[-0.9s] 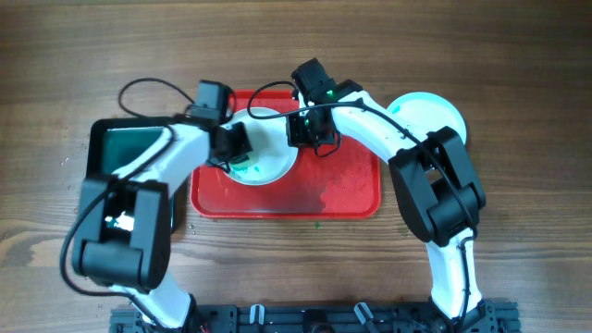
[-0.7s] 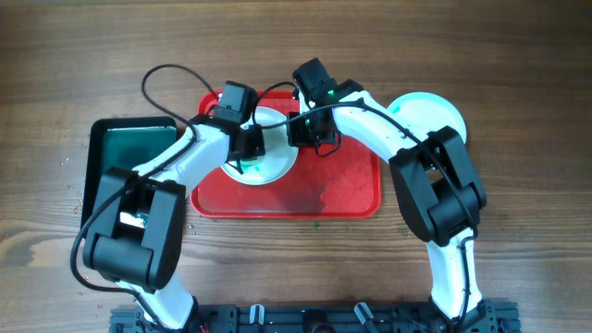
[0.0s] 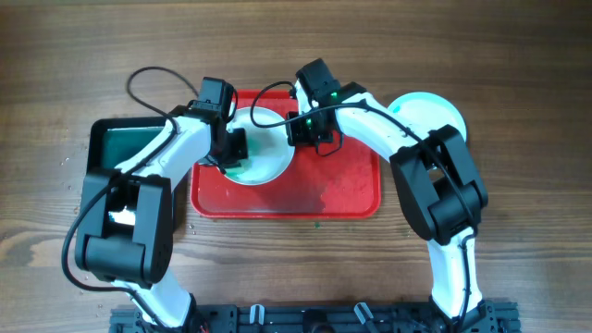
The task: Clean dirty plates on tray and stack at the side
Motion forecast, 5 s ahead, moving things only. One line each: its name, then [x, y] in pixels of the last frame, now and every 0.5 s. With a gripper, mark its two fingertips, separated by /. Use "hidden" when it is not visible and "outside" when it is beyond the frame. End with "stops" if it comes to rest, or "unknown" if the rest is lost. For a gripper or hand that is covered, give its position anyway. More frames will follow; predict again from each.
white plate: [255, 145] [254, 145] [254, 149] [253, 152] [253, 148] [272, 136] [293, 117] [362, 98] [425, 105] [418, 126] [419, 126]
green sponge: [235, 165] [247, 155] [249, 159] [223, 159] [191, 144] [173, 142] [173, 141] [174, 138] [173, 136] [162, 152] [141, 186]
robot's left gripper: [238, 159]/[238, 159] [229, 148]/[229, 148] [235, 141]/[235, 141] [259, 160]/[259, 160] [181, 130]/[181, 130] [168, 131]/[168, 131] [168, 130]/[168, 130] [168, 126]/[168, 126] [166, 124]/[166, 124] [165, 139]/[166, 139] [128, 196]/[150, 174]
robot's right gripper: [291, 142]/[291, 142] [291, 142]/[291, 142] [291, 142]/[291, 142] [289, 143]/[289, 143] [290, 146]/[291, 146] [311, 125]/[312, 125] [312, 109]/[313, 109] [353, 112]/[354, 112] [479, 127]/[480, 127] [431, 120]/[447, 126] [340, 118]/[359, 118]

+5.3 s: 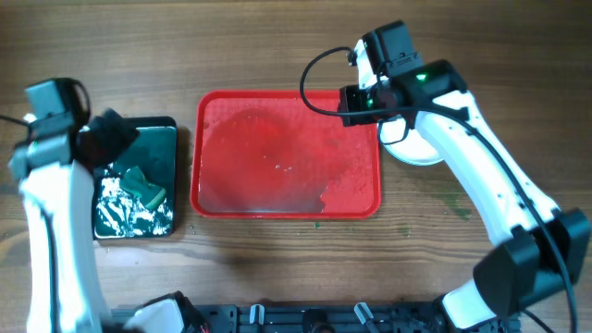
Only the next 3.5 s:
robot's left gripper: [88, 172]/[124, 135] [64, 165]/[102, 122] [64, 165]/[102, 122] [64, 165]/[102, 122] [64, 165]/[101, 122] [65, 167]/[103, 124] [125, 158]/[174, 146] [155, 179]/[204, 178]
robot's right gripper: [339, 108]/[362, 105] [371, 113]/[428, 99] [406, 83]/[470, 62] [390, 185]/[439, 162] stops

